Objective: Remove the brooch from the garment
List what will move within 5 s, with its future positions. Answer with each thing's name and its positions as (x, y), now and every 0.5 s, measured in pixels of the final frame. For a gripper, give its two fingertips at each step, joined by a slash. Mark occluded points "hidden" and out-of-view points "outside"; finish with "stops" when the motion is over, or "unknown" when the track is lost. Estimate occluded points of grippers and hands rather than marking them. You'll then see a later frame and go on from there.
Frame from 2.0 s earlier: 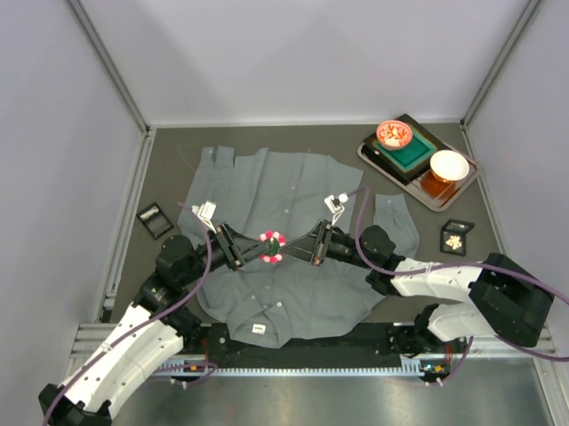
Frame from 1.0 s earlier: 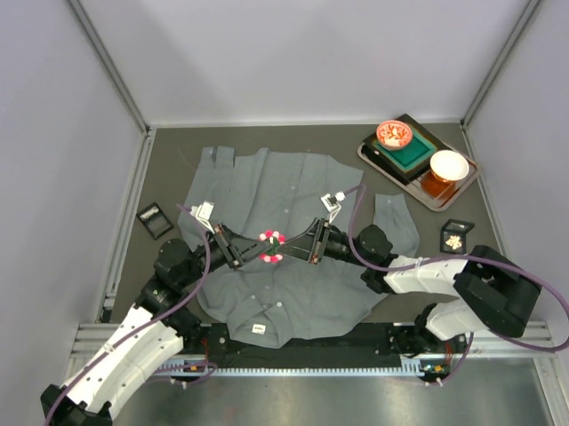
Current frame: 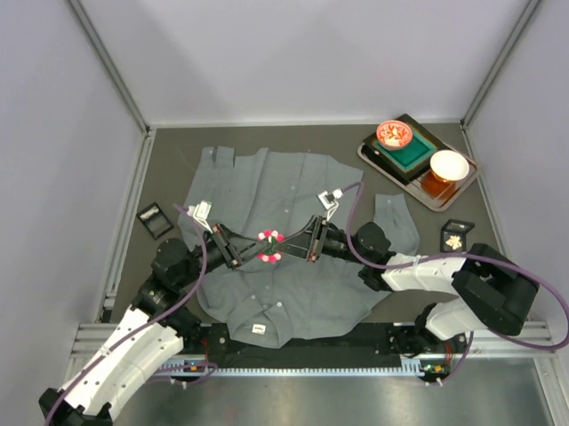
robot's left gripper: (269, 244)/(270, 243) (262, 250)/(269, 248) (265, 247)/(270, 245) (265, 246)/(271, 244) (266, 245)/(272, 242) (266, 246)/(271, 244) (263, 247)/(268, 245) (258, 250)/(265, 247) (261, 250)/(264, 248) (264, 248)/(264, 248) (267, 250)/(267, 250)

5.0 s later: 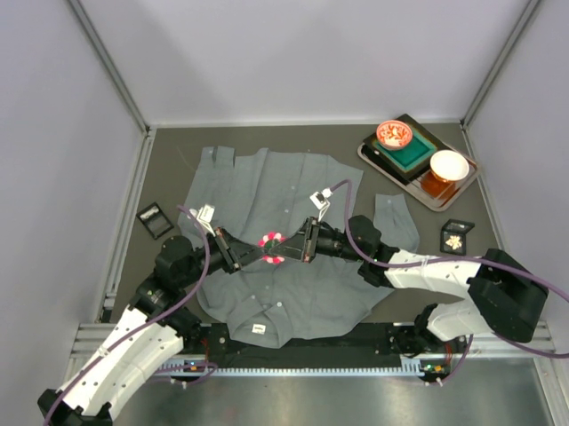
pink and white flower brooch: (273, 248) (274, 248) (275, 248) (276, 247) (277, 241) (277, 235) (282, 245) (283, 208) (283, 206) (283, 207) (285, 215)
robot's left gripper: (267, 250)/(267, 250) (268, 250)/(268, 250) (268, 249)/(268, 249) (258, 253)/(268, 250) (255, 253)/(266, 253) (265, 237)/(275, 240) (277, 246)/(277, 246) (277, 209)/(277, 209) (278, 208)/(278, 208) (277, 208)/(277, 208) (279, 216)/(279, 216)
robot's right gripper: (269, 250)/(270, 250) (273, 251)/(274, 250) (274, 249)/(274, 249) (274, 249)/(274, 249) (278, 246)/(278, 245) (278, 238)/(278, 236) (282, 249)/(282, 248) (293, 238)/(299, 232) (284, 236)/(290, 233) (277, 223)/(281, 222) (266, 204)/(272, 203)

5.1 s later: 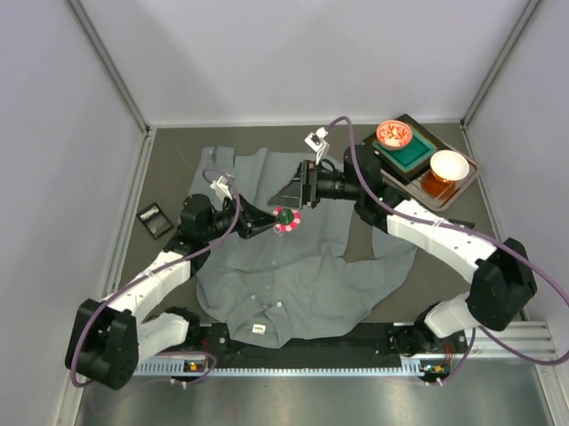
robot's right gripper: (268, 202)/(277, 199) (295, 221)/(303, 218) (289, 217)/(292, 217) (288, 217)/(290, 216) (288, 217)/(290, 217) (288, 221)/(289, 221) stops

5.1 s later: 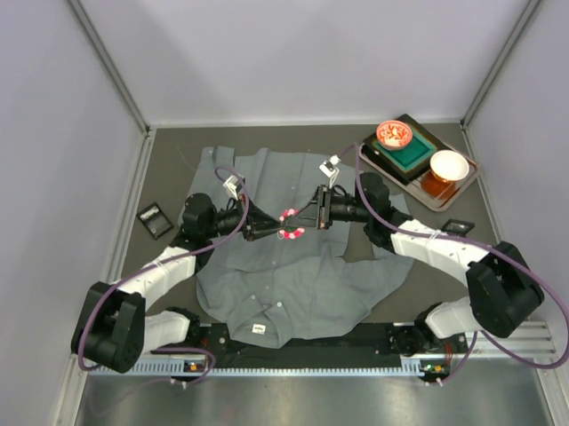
pink and white flower brooch: (291, 224) (289, 222) (287, 224) (285, 225) (279, 231) (275, 239) (274, 244) (275, 243) (276, 242) (283, 237) (290, 241)
robot's left gripper: (285, 224)/(285, 224) (284, 223)/(284, 223) (282, 225)/(282, 225) (279, 226)/(279, 226) (272, 231)/(272, 231) (268, 242)/(268, 242) (268, 246)/(268, 246) (269, 245)/(269, 245) (268, 245)/(268, 245) (276, 240)/(276, 240) (283, 243)/(283, 243)
robot's right gripper: (286, 223)/(288, 223) (284, 222)/(287, 221) (284, 225)/(287, 224) (281, 225)/(283, 224) (275, 231)/(277, 230) (270, 243)/(273, 241) (271, 249)/(273, 247) (272, 247)/(275, 245) (271, 246)/(278, 242) (287, 246)/(298, 241) (291, 239)/(293, 237)

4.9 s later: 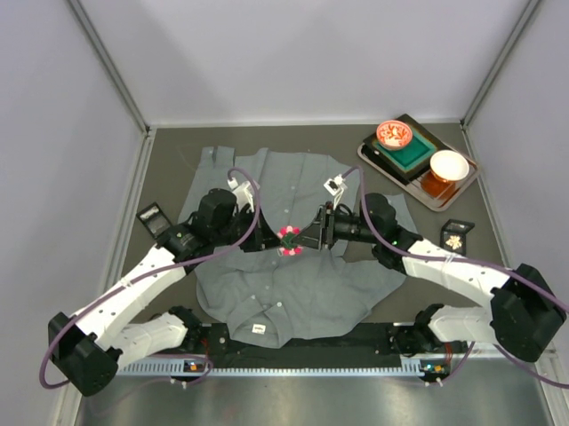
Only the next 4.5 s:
pink and white flower brooch: (290, 241) (291, 242) (291, 242) (295, 237) (299, 233) (300, 231) (301, 228) (300, 239) stops
robot's left gripper: (283, 243)/(283, 243) (284, 244)/(284, 244) (284, 244)/(284, 244) (277, 247)/(286, 246) (287, 255)/(290, 254) (303, 252)/(305, 251) (305, 244)/(309, 240) (289, 216)/(293, 209) (288, 242)/(294, 234) (295, 239)/(298, 233)
robot's right gripper: (290, 240)/(294, 237) (290, 242)/(293, 240) (291, 241)/(291, 241) (292, 236)/(292, 236) (305, 235)/(305, 235) (302, 229)/(303, 229) (303, 228)/(303, 228) (303, 241)/(303, 241) (299, 241)/(299, 241) (298, 235)/(298, 235)

